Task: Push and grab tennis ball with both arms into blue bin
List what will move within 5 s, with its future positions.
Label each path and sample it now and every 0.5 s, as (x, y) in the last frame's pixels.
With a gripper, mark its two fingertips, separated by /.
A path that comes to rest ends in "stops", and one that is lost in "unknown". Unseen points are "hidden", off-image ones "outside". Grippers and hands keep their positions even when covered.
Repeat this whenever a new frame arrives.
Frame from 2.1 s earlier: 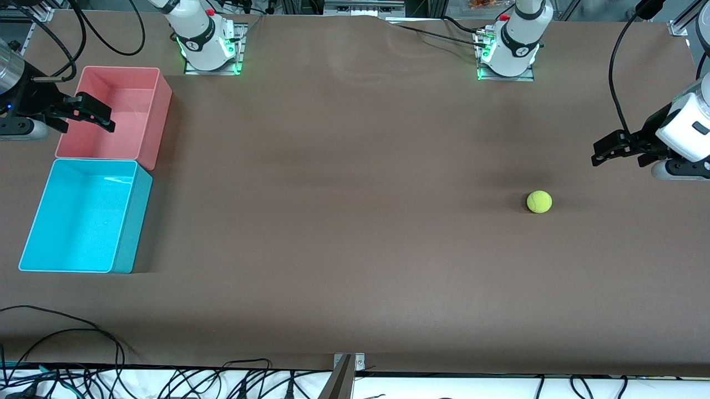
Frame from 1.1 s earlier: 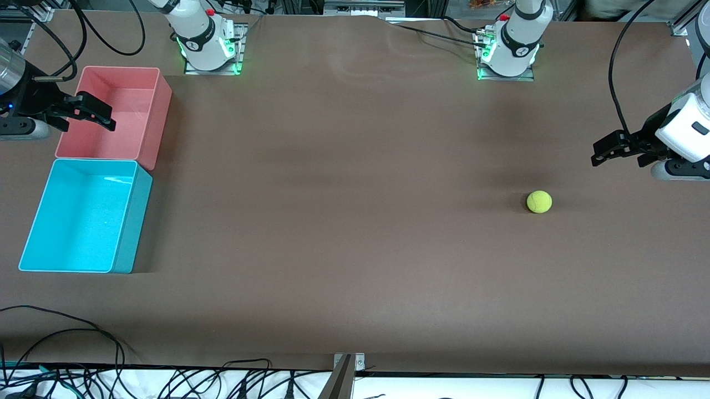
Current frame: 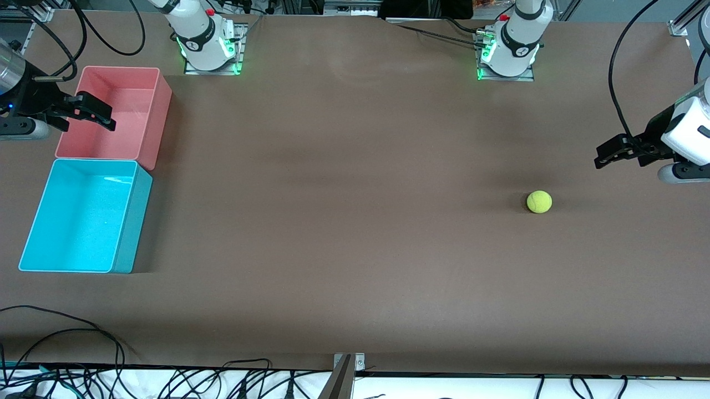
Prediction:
robot's left gripper: (598, 164)/(639, 162) (610, 162)/(620, 161) (636, 158)/(637, 158) (648, 169)/(648, 168) (615, 182)/(615, 182) (580, 191)/(580, 190) (567, 197)/(567, 197) (565, 199)/(565, 199) (567, 202)/(567, 202) (604, 200)/(604, 200) (614, 201)/(614, 201)

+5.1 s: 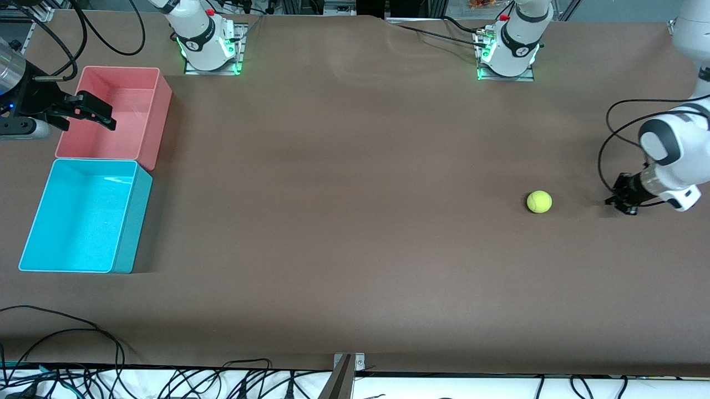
yellow tennis ball: (539, 202) (506, 199) (429, 190) (352, 177) (289, 161) (241, 145) hidden hidden hidden hidden hidden
robot's left gripper: (607, 204)/(607, 203) (531, 201)/(531, 201) (525, 194)/(525, 194) (566, 210)/(566, 205) (602, 229)/(608, 200) (626, 229)/(647, 200) (641, 212)/(680, 196) (629, 194)/(677, 194) (622, 192)/(669, 193) stops
robot's right gripper: (70, 127)/(112, 126) (69, 127)/(112, 126) (69, 127)/(112, 126) (94, 126)/(134, 124) (174, 149)/(208, 142) (199, 148)/(229, 142) (207, 141)/(235, 136) (195, 136)/(222, 131) (189, 137)/(217, 133) (183, 139)/(212, 135) (174, 139)/(203, 129)

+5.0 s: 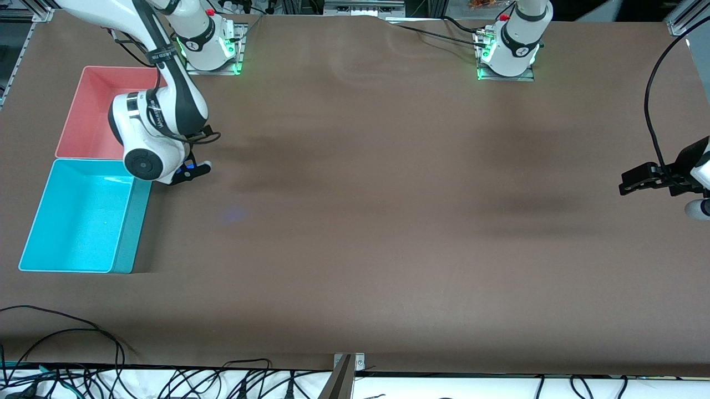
yellow tennis ball: hidden hidden hidden hidden hidden (159, 139) (126, 164) (111, 180) (113, 184) (120, 183) (120, 185)
robot's right gripper: (174, 139)/(203, 129) (176, 126)/(200, 111) (170, 129)/(189, 110) (167, 128)/(185, 109) (167, 130)/(180, 117) (151, 142)/(167, 130) (113, 168)/(135, 157) (88, 191)/(111, 185) (104, 187)/(125, 183) (106, 184)/(131, 180) (78, 179)/(109, 177)

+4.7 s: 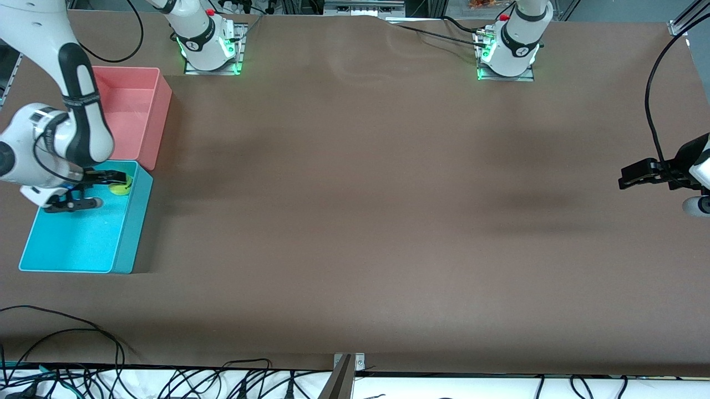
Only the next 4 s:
robot's left gripper: (622, 184)/(668, 185) (622, 184)/(668, 185) (622, 184)/(668, 185) (619, 184)/(664, 185) (618, 184)/(664, 185) (618, 184)/(663, 185) (613, 181)/(659, 182) (596, 159)/(642, 161) (597, 155)/(642, 157)
robot's right gripper: (92, 185)/(123, 182) (71, 174)/(103, 171) (73, 161)/(107, 165) (48, 166)/(87, 169) (62, 133)/(99, 140) (66, 133)/(106, 139) (60, 137)/(101, 143) (56, 141)/(95, 148) (56, 145)/(97, 148)

